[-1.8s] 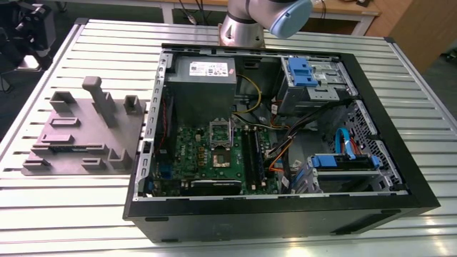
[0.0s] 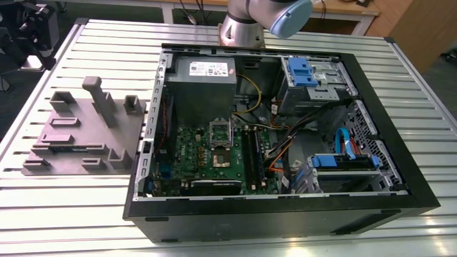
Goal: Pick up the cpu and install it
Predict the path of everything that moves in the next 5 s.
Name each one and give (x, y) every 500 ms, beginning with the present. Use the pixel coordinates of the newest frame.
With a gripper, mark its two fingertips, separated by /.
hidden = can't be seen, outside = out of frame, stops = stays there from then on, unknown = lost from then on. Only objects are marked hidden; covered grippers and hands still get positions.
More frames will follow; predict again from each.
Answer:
square silver CPU chip: (32, 63) (33, 63) (35, 63) (36, 63) (37, 64) (39, 64) (40, 64) (42, 64) (44, 64) stops
gripper: (54, 65)/(30, 63) (55, 65)/(31, 63) (56, 65)/(33, 63) (57, 65)/(34, 63) (58, 65)/(35, 64) (60, 65)/(37, 64) (61, 65)/(38, 64) (63, 65)/(40, 64) (65, 66)/(41, 64) (66, 66)/(43, 64) (69, 66)/(45, 64)

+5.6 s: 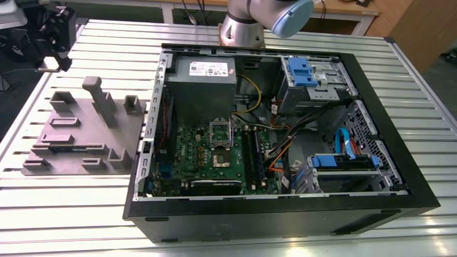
square silver CPU chip: (49, 64) (52, 64) (55, 64) (58, 64) (61, 64) (71, 65) (86, 65) (100, 66) (114, 66) (128, 67) (141, 68)
gripper: (70, 66)/(46, 65) (71, 66)/(48, 65) (74, 67)/(51, 65) (77, 67)/(54, 65) (81, 67)/(58, 65) (91, 67)/(68, 65) (105, 68)/(82, 66) (118, 68)/(96, 66) (132, 69)/(109, 67) (144, 69)/(122, 67) (157, 70)/(135, 68)

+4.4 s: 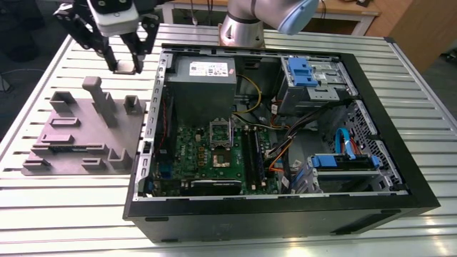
square silver CPU chip: (125, 67) (138, 68) (151, 68) (164, 68) (177, 68) (189, 69) (201, 69) (213, 70) (225, 70) (236, 71) (242, 71)
gripper: (142, 69)/(119, 67) (154, 70)/(132, 68) (166, 70)/(144, 68) (178, 71)/(157, 69) (190, 71)/(169, 69) (202, 71)/(181, 70) (214, 72)/(193, 70) (225, 72)/(204, 71) (237, 73)/(216, 71) (248, 73)/(228, 71) (255, 74)/(235, 72)

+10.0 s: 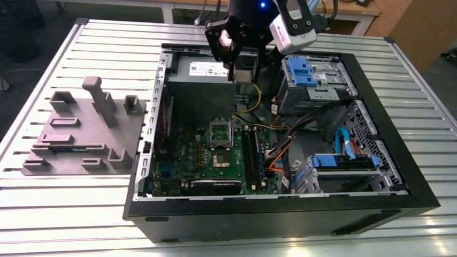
square silver CPU chip: (243, 76) (243, 77) (243, 78) (242, 79) (241, 82) (240, 85) (239, 88) (238, 92) (236, 96) (236, 98) (234, 101)
gripper: (254, 80)/(233, 78) (254, 80)/(233, 78) (254, 80)/(233, 78) (253, 82)/(233, 81) (253, 82)/(233, 81) (252, 83)/(232, 82) (251, 90)/(231, 89) (249, 95)/(229, 93) (248, 99)/(227, 97) (247, 100)/(227, 99) (246, 103)/(226, 102)

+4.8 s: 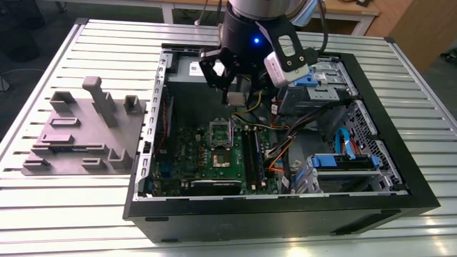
square silver CPU chip: (236, 99) (232, 103) (229, 108) (228, 109) (228, 109) (228, 109) (227, 112) (227, 116) (226, 120) (226, 124) (225, 127)
gripper: (247, 101)/(227, 101) (241, 106)/(221, 106) (238, 111)/(219, 111) (238, 112)/(219, 111) (238, 112)/(219, 111) (238, 112)/(219, 111) (238, 114)/(219, 114) (237, 117)/(218, 117) (237, 122)/(218, 121) (236, 125)/(217, 125) (236, 128)/(218, 127)

